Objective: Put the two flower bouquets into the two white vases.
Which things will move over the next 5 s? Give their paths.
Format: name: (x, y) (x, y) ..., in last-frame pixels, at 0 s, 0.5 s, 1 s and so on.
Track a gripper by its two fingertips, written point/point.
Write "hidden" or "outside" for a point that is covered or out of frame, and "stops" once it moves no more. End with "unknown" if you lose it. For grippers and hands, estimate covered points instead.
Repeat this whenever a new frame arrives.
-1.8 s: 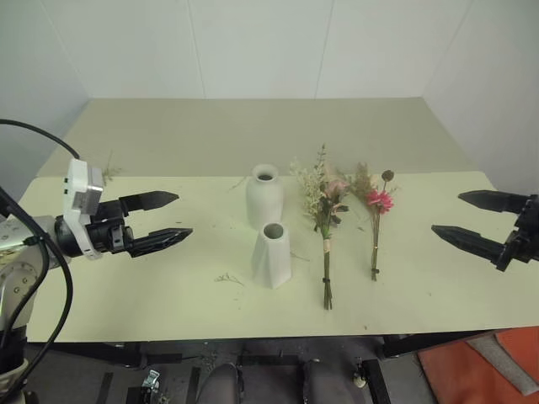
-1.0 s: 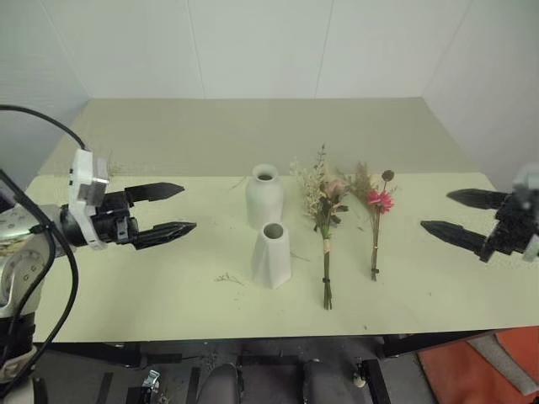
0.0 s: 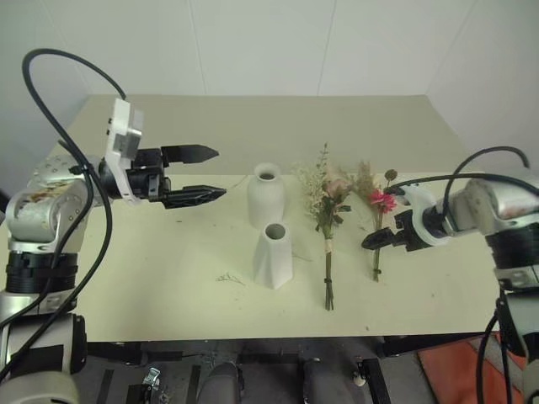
dried bouquet with bright pink daisy: (374, 206) (374, 206) (366, 135) (358, 64) (317, 35) (269, 46) (248, 66) (250, 93) (252, 120) stops
left gripper: (219, 153)/(227, 190) (221, 157)/(226, 197) (204, 161)/(213, 199) (188, 165)/(200, 202) (174, 169)/(189, 204) (168, 170)/(184, 205) (166, 171)/(183, 206) (169, 171)/(184, 206) (172, 171)/(186, 207) (178, 170)/(190, 208) (179, 170)/(190, 209)
right gripper: (367, 241)/(361, 245) (369, 240)/(366, 242) (354, 175)/(352, 178) (339, 111)/(338, 114) (299, 85)/(298, 89) (258, 101)/(257, 104) (249, 119)/(244, 125) (271, 138)/(257, 153) (293, 157)/(269, 182) (329, 210)/(315, 222) (323, 242)/(318, 248)

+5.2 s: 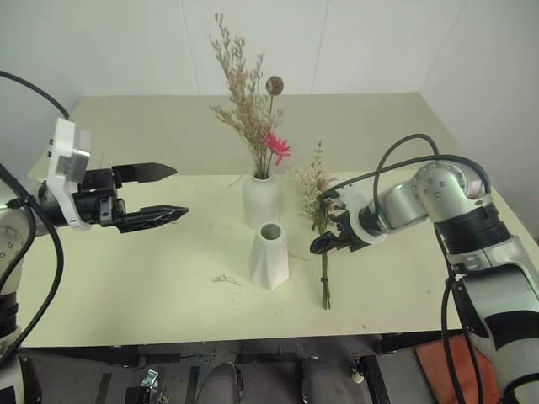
bouquet of pale roses and white sprigs: (323, 210) (322, 209) (370, 168) (424, 57) (362, 49) (326, 52) (304, 68) (300, 72) (305, 66) (307, 67) (298, 87)
left gripper: (178, 171)/(190, 210) (177, 171)/(189, 210) (177, 166)/(189, 205) (191, 159)/(194, 201) (196, 186)/(191, 231) (198, 190)/(193, 234) (198, 191)/(194, 235) stops
right gripper: (315, 244)/(310, 250) (319, 245)/(318, 247) (364, 207)/(363, 211) (374, 118)/(372, 120) (317, 117)/(315, 120) (282, 126)/(281, 129) (267, 142)/(266, 145) (266, 144)/(264, 146) (270, 139)/(269, 141) (272, 140)/(270, 142) (268, 157)/(267, 160)

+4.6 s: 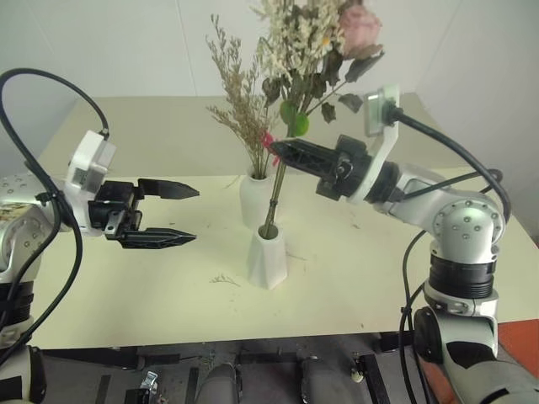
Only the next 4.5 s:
bouquet of pale roses and white sprigs: (304, 72) (297, 90) (290, 109) (283, 113) (276, 117) (271, 131) (267, 153) (258, 162) stops
right gripper: (270, 143)/(269, 146) (268, 161)/(266, 164) (265, 177)/(264, 180) (261, 184)/(259, 188) (256, 191)/(254, 196) (266, 191)/(257, 205) (284, 188)/(265, 216) (324, 190)/(307, 223) (377, 195)/(361, 225) (397, 198)/(379, 226)

